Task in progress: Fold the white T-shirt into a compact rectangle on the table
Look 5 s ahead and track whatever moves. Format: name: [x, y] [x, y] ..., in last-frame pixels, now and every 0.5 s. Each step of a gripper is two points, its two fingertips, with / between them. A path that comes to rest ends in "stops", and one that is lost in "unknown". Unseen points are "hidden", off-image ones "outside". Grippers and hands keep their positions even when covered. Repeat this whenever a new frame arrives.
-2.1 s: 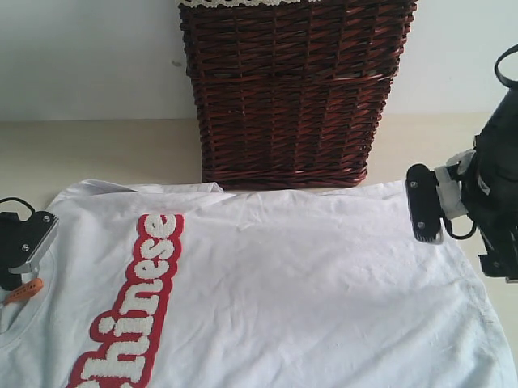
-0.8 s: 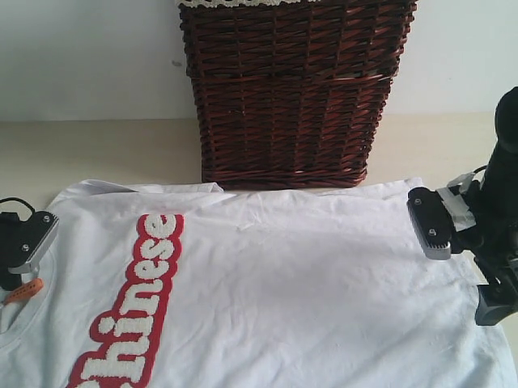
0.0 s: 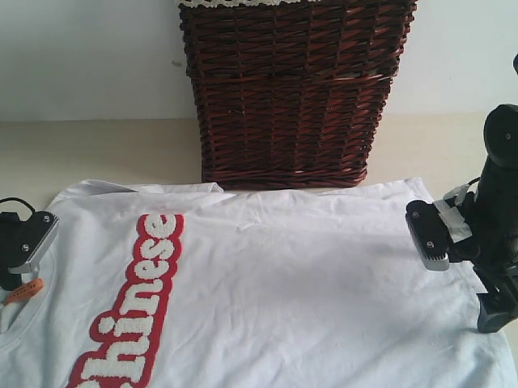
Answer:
robot's right gripper: [483, 325]/[452, 260] [483, 315]/[453, 249] [484, 318]/[456, 253] [480, 318]/[461, 253] [482, 316]/[457, 251] [484, 316]/[454, 251] [484, 316]/[454, 251] [484, 316]/[454, 251] [482, 310]/[455, 254] [467, 279]/[465, 274] [464, 276]/[462, 271]

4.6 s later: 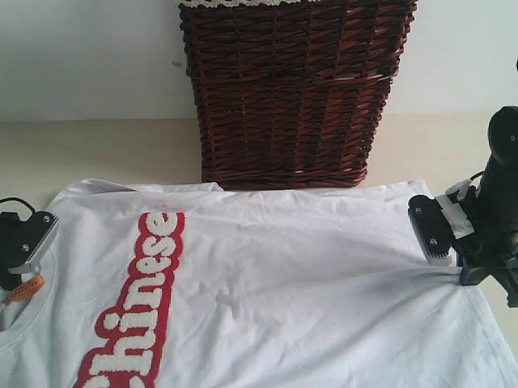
white T-shirt with red lettering: [261, 290] [260, 290] [259, 289] [259, 289] [259, 289] [258, 289] [258, 287] [254, 255] [250, 216] [247, 198] [238, 239]
robot's left gripper: [13, 291]/outside [13, 291]/outside [13, 291]/outside [13, 291]/outside [13, 291]/outside [13, 291]/outside [10, 289]/[7, 294] outside outside outside outside
robot's right gripper: [467, 279]/[464, 274] [462, 273]/[460, 268] [459, 269]/[457, 264] [458, 267]/[456, 262] [458, 267]/[456, 262] [457, 267]/[456, 262] [457, 256]/[456, 251] [481, 177]/[481, 172] outside outside outside

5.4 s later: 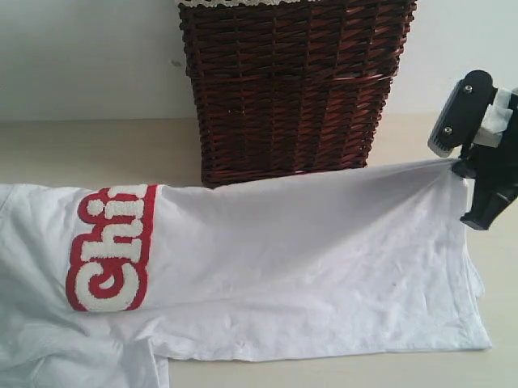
white T-shirt with red lettering: [231, 272] [229, 272] [225, 275] [223, 277] [225, 279] [226, 281] [225, 285] [225, 287] [226, 288] [234, 297] [241, 302]
robot's left gripper: outside outside outside [93, 311]/[93, 311] outside outside [112, 309]/[112, 309] [87, 226]/[87, 226] [92, 226]/[93, 226] [95, 243]/[95, 243] [100, 262]/[100, 263]
robot's right gripper: [459, 170]/[461, 165] [436, 140]/[466, 104] [460, 118]/[464, 116] [425, 143]/[425, 143] [419, 147]/[419, 147] [419, 147]/[419, 147] [413, 194]/[413, 194] [411, 221]/[412, 221] [419, 255]/[419, 255] [432, 281]/[433, 281] [459, 312]/[459, 312]

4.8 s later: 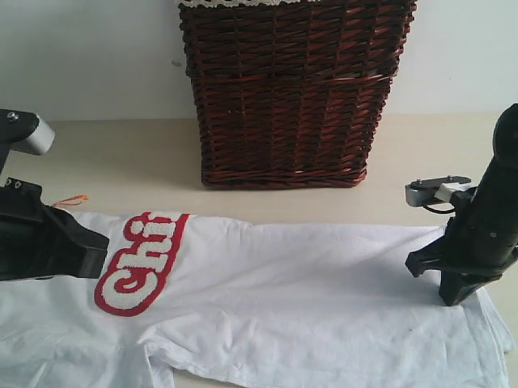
white T-shirt with red lettering: [239, 302] [244, 302] [246, 302] [247, 302] [255, 314] [265, 310] stops
robot's left gripper: [101, 249]/[102, 249] [89, 335]/[90, 337] outside outside outside [151, 295]/[149, 306] [108, 212]/[113, 250] [125, 307]/[125, 308] [127, 289]/[127, 290] [123, 262]/[123, 263] [173, 254]/[183, 273]
robot's right gripper: [448, 306]/[448, 306] [464, 264]/[464, 263] [403, 181]/[403, 181] [374, 163]/[374, 163] stops

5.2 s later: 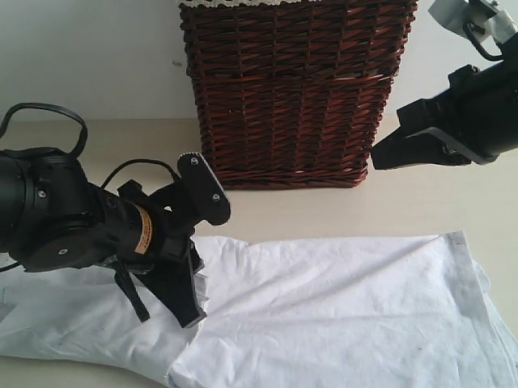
robot's left gripper: [187, 251]/[197, 271] [157, 248]/[166, 265] [173, 303]/[173, 303] [185, 280]/[185, 281] [106, 264]/[116, 275] [81, 320]/[93, 335] [36, 267]/[66, 286] outside outside/[28, 262] [13, 255]/[54, 248] [43, 263]/[67, 257]

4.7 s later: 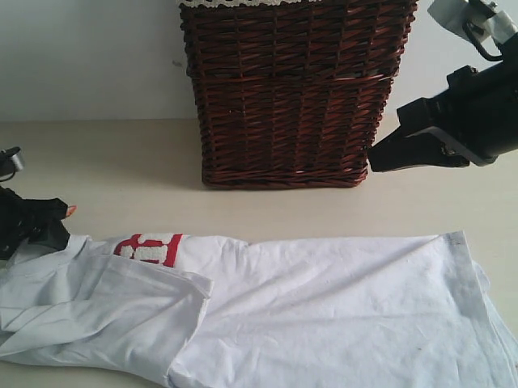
white T-shirt with red lettering: [264, 310] [259, 312] [249, 315] [260, 293] [321, 303] [368, 315] stops
robot's left gripper: [35, 260]/[73, 251] [42, 274]/[46, 273] outside/[4, 277] [97, 178]/[102, 178] [283, 156]/[288, 155] [453, 279]/[516, 312] [279, 316]/[305, 347] [215, 185]/[249, 215] outside outside outside
robot's right gripper: [369, 162]/[369, 162] [369, 162]/[369, 162] [367, 161]/[368, 161] [362, 163]/[362, 163] [407, 58]/[408, 58] [498, 64]/[499, 63] [487, 86]/[487, 85] [440, 238]/[481, 236] [413, 342]/[455, 349] [365, 264]/[397, 274] [365, 263]/[397, 272]

